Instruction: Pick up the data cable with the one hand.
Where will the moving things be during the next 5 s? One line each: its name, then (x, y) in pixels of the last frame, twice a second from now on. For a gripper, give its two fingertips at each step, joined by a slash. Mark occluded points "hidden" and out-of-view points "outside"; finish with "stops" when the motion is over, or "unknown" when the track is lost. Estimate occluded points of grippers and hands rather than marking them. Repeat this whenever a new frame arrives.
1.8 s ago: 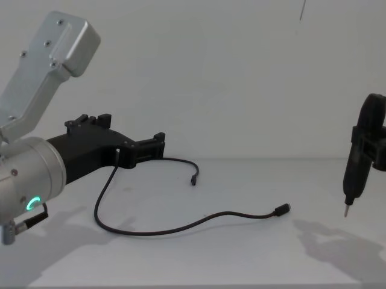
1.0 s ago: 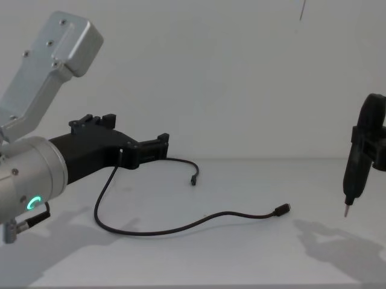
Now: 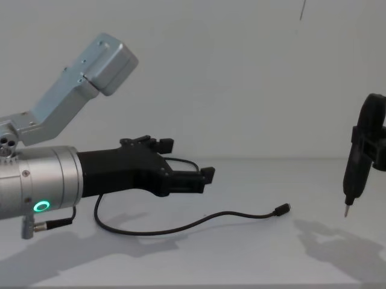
black data cable: (173, 202) (173, 202) (173, 202) (173, 202) (173, 202) (173, 202) (173, 202) (173, 201) (172, 196) (164, 185) (152, 176)
left gripper: (210, 174)/(169, 145) (221, 190)/(186, 162) (231, 207)/(204, 178) (238, 214)/(212, 187) (240, 213)/(213, 189) (239, 214)/(218, 194) (239, 215)/(224, 201) (237, 214)/(229, 205) (234, 205)/(230, 200) (213, 188)/(212, 183) (188, 173)/(188, 167)

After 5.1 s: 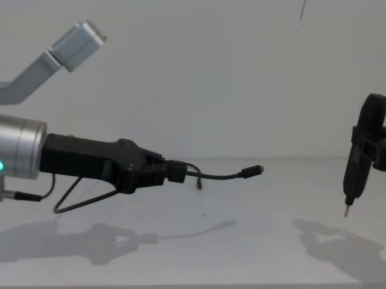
black data cable: (148, 176) (143, 179) (141, 181) stops
black voltage tester pen: (364, 149) (364, 147) (355, 129) (343, 110) (335, 103) (329, 103) (325, 106) (323, 112) (321, 116) (317, 115) (313, 111)
left gripper: (182, 173)/(182, 168) (175, 178)/(176, 173) (173, 181)/(173, 175) stops
right gripper: (356, 136)/(370, 134) (356, 134)/(370, 131) (350, 114)/(364, 114) (340, 93)/(353, 94) (333, 84)/(345, 87) (328, 83)/(340, 86) (325, 87)/(337, 90) (323, 93)/(335, 96) (321, 96)/(333, 99) (318, 95)/(330, 98) (314, 92)/(325, 95)

